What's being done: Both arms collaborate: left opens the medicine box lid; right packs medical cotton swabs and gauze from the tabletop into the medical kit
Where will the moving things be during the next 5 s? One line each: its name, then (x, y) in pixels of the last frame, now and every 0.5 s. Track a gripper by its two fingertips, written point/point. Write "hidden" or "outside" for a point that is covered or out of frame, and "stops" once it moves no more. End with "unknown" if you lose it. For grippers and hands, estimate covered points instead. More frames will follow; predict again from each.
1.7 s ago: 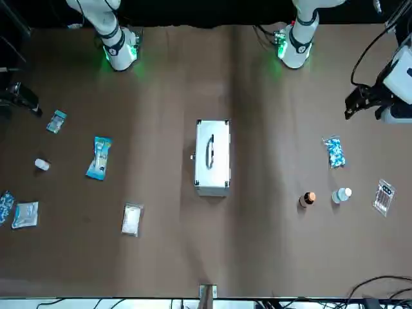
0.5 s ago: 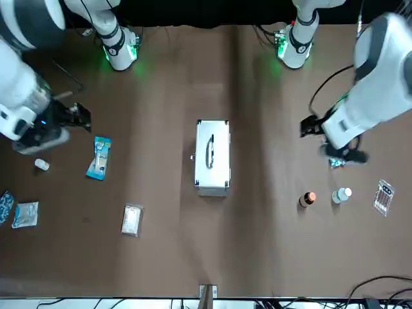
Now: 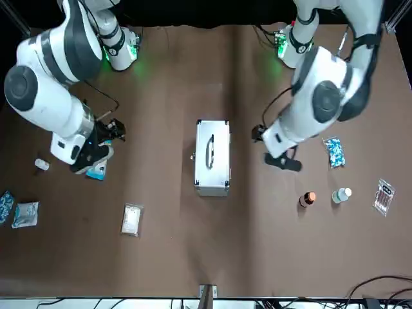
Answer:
left gripper: (109, 141)/(92, 161) (127, 137)/(113, 165) (141, 138)/(135, 169) (159, 136)/(158, 165) (176, 135)/(180, 161) (186, 136)/(190, 160) (192, 139)/(194, 159) (193, 143)/(194, 159) (193, 145)/(194, 159) stops
right gripper: (269, 149)/(292, 154) (234, 147)/(256, 151) (213, 149)/(232, 152) (209, 149)/(227, 152) (205, 150)/(221, 151) (207, 150)/(219, 152) (210, 151)/(215, 151) (211, 150)/(216, 151) (214, 149)/(219, 150) (219, 148)/(224, 149) (226, 148)/(231, 149)

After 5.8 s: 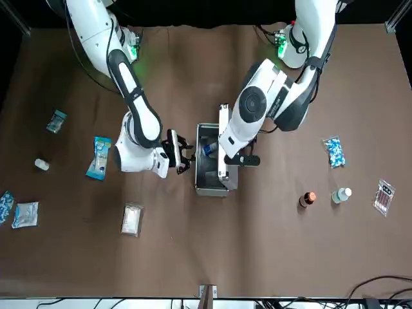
left gripper: (194, 147)/(195, 158) (194, 147)/(195, 158) (194, 147)/(195, 158) (194, 146)/(195, 159) (192, 142)/(194, 161) (177, 142)/(181, 168) (148, 144)/(154, 173) (129, 147)/(131, 179) (120, 151)/(114, 184) (96, 144)/(79, 171) (63, 144)/(35, 156)
right gripper: (236, 148)/(241, 149) (242, 149)/(247, 149) (247, 154)/(262, 156) (266, 164)/(285, 167) (304, 160)/(327, 164) (346, 146)/(373, 148) (372, 138)/(399, 139) (379, 132)/(406, 133) (375, 133)/(402, 135) stops

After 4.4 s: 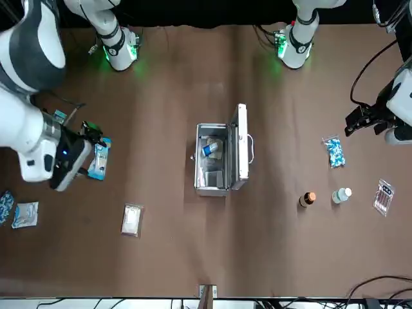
blue cotton swab packet: (99, 158) (99, 158) (99, 158) (99, 158) (99, 158) (99, 158) (99, 158) (100, 156) (102, 157) (127, 162) (170, 158)
left gripper: (103, 145)/(88, 174) (70, 143)/(43, 158) (42, 149)/(13, 156) (61, 164)/(36, 166) (83, 162)/(63, 162) (98, 162)/(79, 161) (106, 161)/(90, 159) (102, 158)/(94, 157) (103, 160)/(98, 159) (128, 164)/(123, 163) (171, 159)/(166, 159)

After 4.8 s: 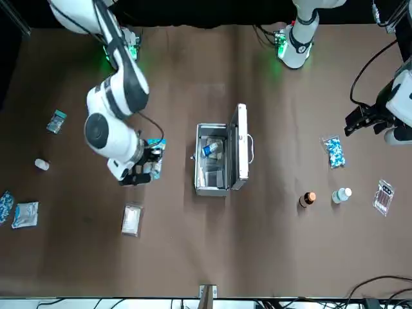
blue cotton swab packet: (154, 159) (195, 156) (210, 160) (211, 167) stops
left gripper: (154, 161)/(149, 160) (196, 157)/(191, 156) (213, 155)/(204, 154) (217, 155)/(202, 153) (185, 175)/(168, 173) (150, 197)/(132, 195) (136, 212)/(118, 211) (134, 219)/(116, 218) (136, 221)/(119, 219) (138, 221)/(121, 220) (135, 221)/(126, 220)

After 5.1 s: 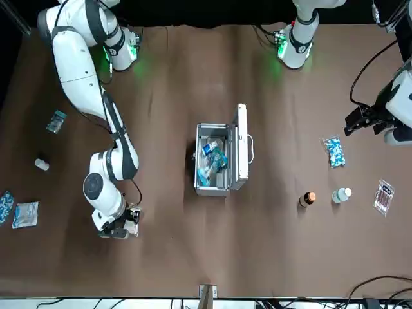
white gauze packet: (132, 220) (134, 217) (165, 191) (195, 167) (210, 160) (212, 163) (214, 166) stops
left gripper: (133, 221)/(127, 220) (135, 218)/(129, 217) (165, 192)/(160, 192) (195, 169)/(189, 168) (211, 161)/(204, 160) (202, 165)/(192, 164) (194, 170)/(180, 168) (174, 174)/(157, 172) (134, 178)/(113, 177) (93, 183)/(69, 182) (48, 145)/(27, 145)

